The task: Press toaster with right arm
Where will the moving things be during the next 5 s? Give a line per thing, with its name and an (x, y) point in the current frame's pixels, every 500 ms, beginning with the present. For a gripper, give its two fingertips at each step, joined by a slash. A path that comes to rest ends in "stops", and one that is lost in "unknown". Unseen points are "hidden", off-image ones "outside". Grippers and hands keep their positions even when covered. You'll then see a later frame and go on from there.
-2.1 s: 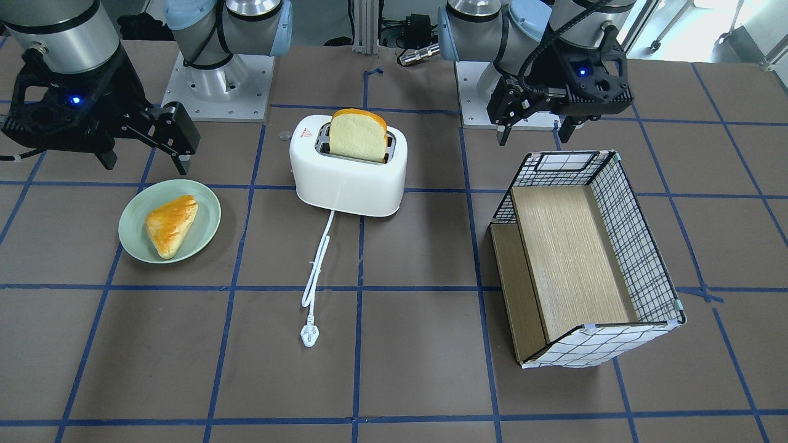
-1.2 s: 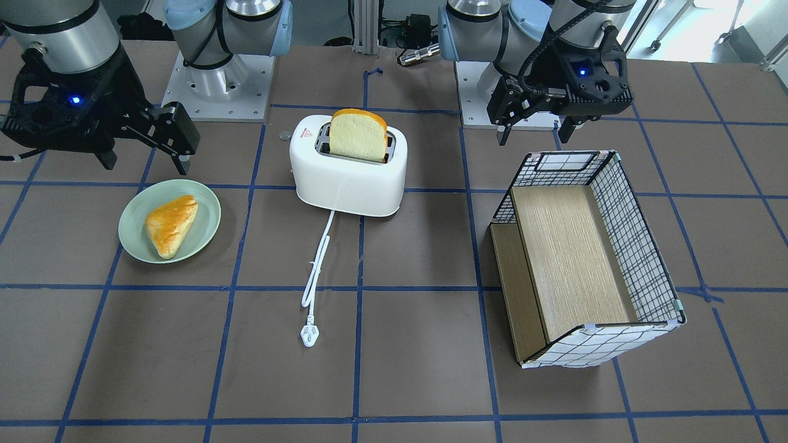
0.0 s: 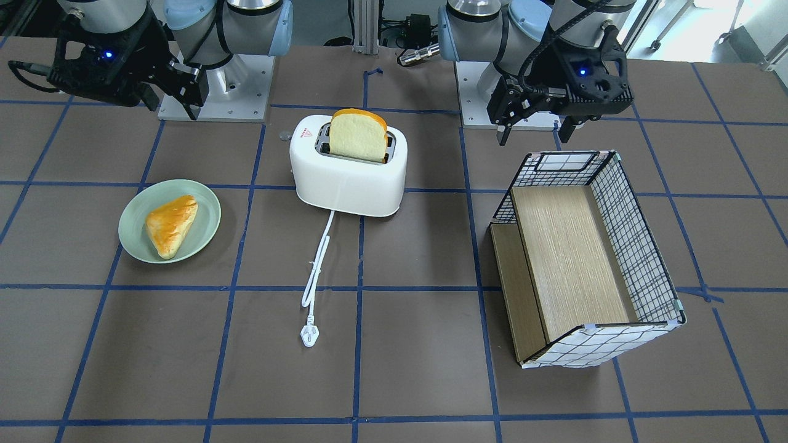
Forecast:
left gripper: (154, 110)/(195, 118) (191, 97)/(204, 104) (227, 118)/(234, 119) (258, 137)/(262, 133) (271, 132)/(275, 128) (279, 131)/(282, 126) (282, 131)/(285, 126) (284, 132)/(287, 127) stops

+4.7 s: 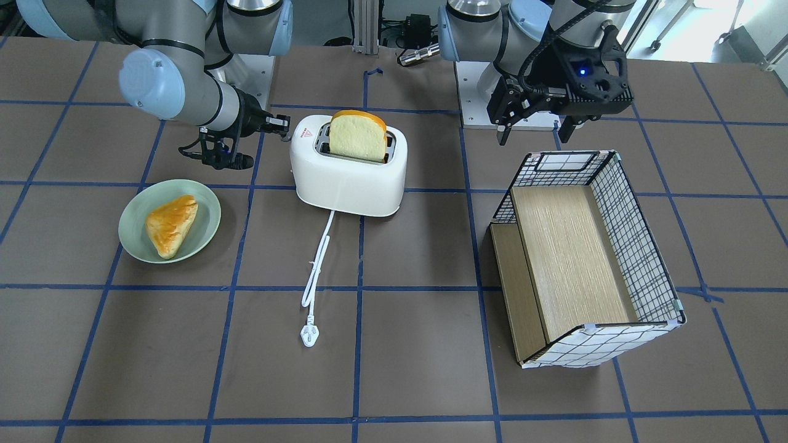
bread slice: (357, 139) (357, 143) (356, 147) (356, 151) (355, 156) (355, 150) (356, 144) stops
left gripper: (287, 132)/(289, 127) (288, 137)/(290, 133) (289, 143)/(290, 139) (290, 149)/(291, 145) (290, 154)/(291, 150) (283, 157)/(285, 153) (277, 160)/(280, 155) (267, 162)/(272, 157) (207, 153)/(236, 157) (147, 144)/(200, 156) (105, 138)/(175, 155)

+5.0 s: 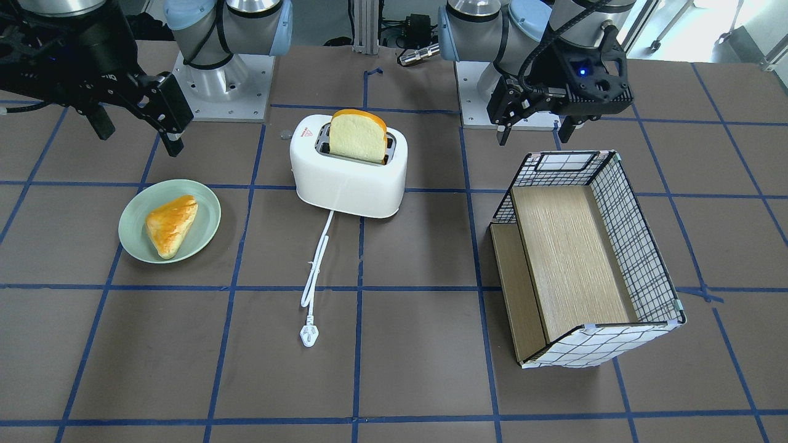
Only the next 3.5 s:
left gripper: (105, 138)/(175, 155) (108, 146)/(184, 153) (113, 148)/(189, 153) (118, 147)/(191, 153) (124, 145)/(194, 154) stops

